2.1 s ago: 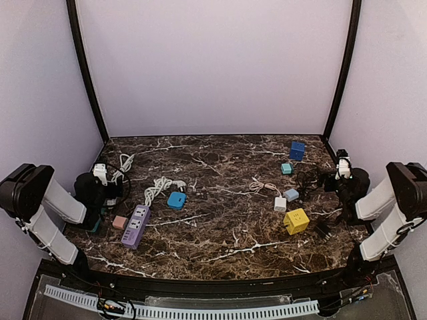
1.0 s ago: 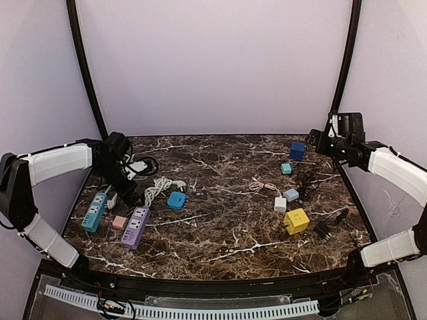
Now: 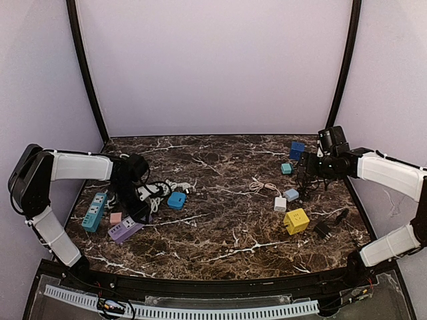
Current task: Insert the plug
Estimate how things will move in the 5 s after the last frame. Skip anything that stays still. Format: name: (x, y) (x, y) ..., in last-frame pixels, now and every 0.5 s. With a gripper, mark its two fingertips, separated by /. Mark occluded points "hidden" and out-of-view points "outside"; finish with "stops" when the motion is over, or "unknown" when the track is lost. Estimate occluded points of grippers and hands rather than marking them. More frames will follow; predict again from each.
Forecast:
purple power strip: (129, 227) (143, 200) (183, 176) (215, 203) (205, 217) (202, 221) stops
yellow cube adapter: (296, 221) (296, 221) (296, 221) (296, 221) (296, 221) (296, 221) (289, 215) (256, 181) (226, 151) (217, 144) (216, 142)
coiled white power strip cord: (167, 191) (184, 177) (222, 167) (261, 192) (256, 207) (254, 211) stops
robot's left gripper: (139, 215)/(146, 223) (150, 179)/(157, 186) (200, 154)/(206, 163) (227, 203)/(230, 214) (215, 212)/(218, 233) (217, 191)/(219, 215) (210, 187)/(213, 209) (210, 155)/(219, 173) (215, 137)/(225, 149) (212, 133)/(223, 147) (216, 138)/(222, 145)
robot's right gripper: (299, 166)/(322, 171) (297, 163)/(320, 169) (302, 156)/(326, 162) (301, 164)/(324, 170) (284, 206)/(308, 207) (287, 226)/(307, 226) (288, 224)/(303, 223) (251, 190)/(264, 176) (222, 160)/(235, 142) (217, 156)/(230, 137) (218, 154)/(231, 134)

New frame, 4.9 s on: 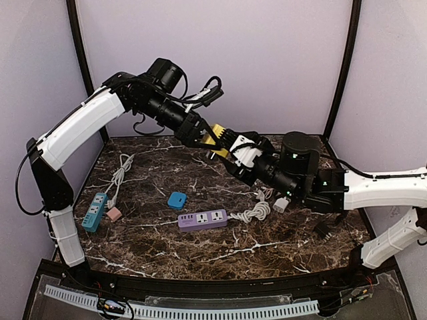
yellow cube adapter: (216, 141) (216, 142) (212, 142) (214, 144) (212, 146) (220, 159) (219, 197) (218, 209) stops
robot's left gripper: (214, 137)/(221, 146) (218, 141)/(222, 144) (205, 135)/(213, 147) (209, 137)/(216, 152) (208, 138)/(215, 154) (198, 137)/(208, 160) (152, 173)/(164, 193) (152, 174)/(164, 193) (151, 174)/(163, 193) (151, 173)/(163, 193) (148, 172)/(160, 191)
robot's right gripper: (219, 154)/(232, 135) (217, 155)/(230, 135) (248, 118)/(269, 115) (214, 137)/(228, 144) (207, 140)/(215, 147) (215, 157)/(225, 162) (209, 205)/(226, 202) (208, 208)/(225, 205) (209, 211)/(226, 208) (212, 212)/(229, 209) (213, 210)/(230, 207)

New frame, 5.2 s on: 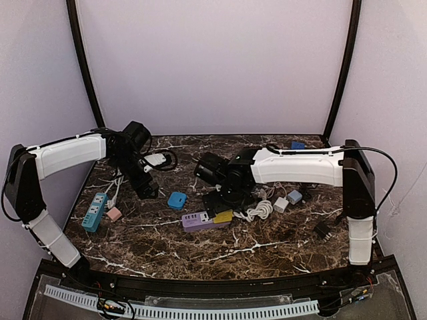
pink plug: (114, 214) (114, 214) (115, 214) (119, 214) (136, 204) (152, 195) (161, 183) (164, 169) (167, 160) (176, 167) (184, 173)
robot's left gripper: (144, 177)/(155, 197) (107, 208)/(115, 220) (107, 212)/(114, 220) (113, 215)/(118, 220) (145, 176)/(148, 183) (157, 186)/(157, 194) (157, 191)/(156, 198) (158, 149)/(159, 171) (141, 120)/(139, 143) (178, 142)/(174, 162) (182, 148)/(181, 157)
robot's right gripper: (211, 212)/(238, 203) (201, 187)/(229, 175) (204, 189)/(232, 177) (204, 189)/(230, 174) (186, 212)/(185, 173) (164, 202)/(155, 176) (162, 191)/(159, 184) (163, 187)/(162, 179) (166, 166)/(167, 157) (175, 164)/(177, 155) (181, 161)/(183, 151)

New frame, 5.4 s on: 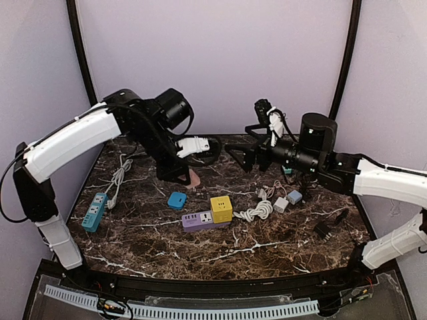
pink plug: (191, 179) (194, 195) (195, 184) (197, 184) (200, 180) (204, 168) (206, 165) (206, 164) (206, 168) (205, 192) (203, 211)
robot's left gripper: (188, 175)/(189, 182) (195, 199)/(196, 205) (192, 180)/(192, 187) (196, 180)/(196, 187) (197, 177)/(197, 186) (177, 152)/(178, 175) (198, 153)/(200, 169) (204, 155)/(205, 167) (202, 162)/(203, 168) (201, 201)/(203, 206) (200, 208)/(201, 213)
robot's right gripper: (224, 148)/(244, 130) (249, 173)/(263, 167) (225, 190)/(224, 170) (202, 190)/(201, 176) (200, 188)/(200, 182) (208, 176)/(208, 169) (208, 172)/(208, 165) (208, 171)/(208, 165) (213, 180)/(218, 155) (239, 188)/(250, 167) (238, 190)/(250, 170)

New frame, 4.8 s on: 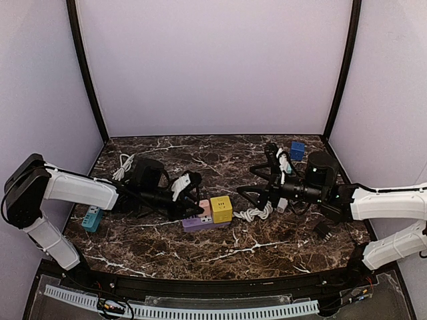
purple power strip: (206, 221) (206, 221) (206, 221) (207, 221) (208, 221) (208, 221) (212, 220) (217, 219) stops
yellow cube adapter: (222, 209) (222, 209) (222, 209) (222, 209) (223, 210) (223, 210) (228, 209) (233, 209) stops
pink plug: (204, 208) (204, 212) (204, 212) (204, 212) (206, 213) (207, 214) (211, 214) (215, 214) (216, 214) (216, 214) hidden
coiled white power strip cord: (257, 210) (257, 210) (257, 210) (257, 210) (258, 211) (258, 211) (261, 210) (264, 209) stops
robot's left gripper: (201, 205)/(202, 210) (201, 211)/(203, 216) (200, 209)/(202, 214) (201, 210)/(202, 215) (204, 210)/(205, 215) (205, 212)/(205, 217) (208, 213)/(209, 219) (213, 213)/(214, 218) (209, 210)/(211, 226) (170, 200)/(179, 216) (145, 202)/(158, 210)
robot's right gripper: (238, 190)/(250, 170) (238, 191)/(251, 172) (237, 184)/(254, 172) (233, 190)/(250, 181) (233, 190)/(249, 181) (232, 194)/(248, 185) (224, 197)/(241, 189) (227, 196)/(245, 188) (232, 194)/(250, 182) (213, 182)/(216, 161) (209, 227)/(208, 208)

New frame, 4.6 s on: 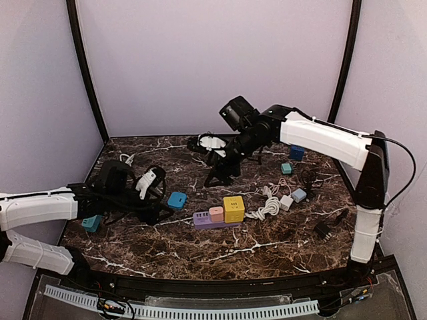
purple power strip: (218, 219) (218, 219) (218, 219) (219, 221) (223, 225) (224, 225) (227, 226) stops
yellow cube adapter: (234, 209) (234, 209) (234, 210) (236, 212) (240, 215) (241, 215) (245, 218) stops
pink plug: (216, 214) hidden (217, 215) (219, 217) (223, 220) (223, 220) hidden hidden hidden hidden (227, 222)
coiled white power strip cord: (266, 207) (266, 207) (266, 207) (267, 207) (270, 208) stops
robot's left gripper: (162, 199)/(173, 212) (145, 202)/(158, 211) (145, 198)/(157, 205) (145, 197)/(157, 204) (151, 201)/(161, 211) (176, 222)/(182, 242) (200, 218)/(203, 239) (200, 217)/(202, 238) (200, 213)/(202, 235) (221, 212)/(222, 228) (227, 217)/(228, 226)
robot's right gripper: (206, 186)/(207, 166) (211, 223)/(210, 206) (214, 215)/(214, 208) (217, 218)/(217, 211) (216, 220)/(214, 207) (221, 227)/(221, 221) (225, 231)/(224, 225) (222, 230)/(221, 223) (215, 232)/(215, 217) (241, 191)/(253, 185) (244, 211)/(251, 210)

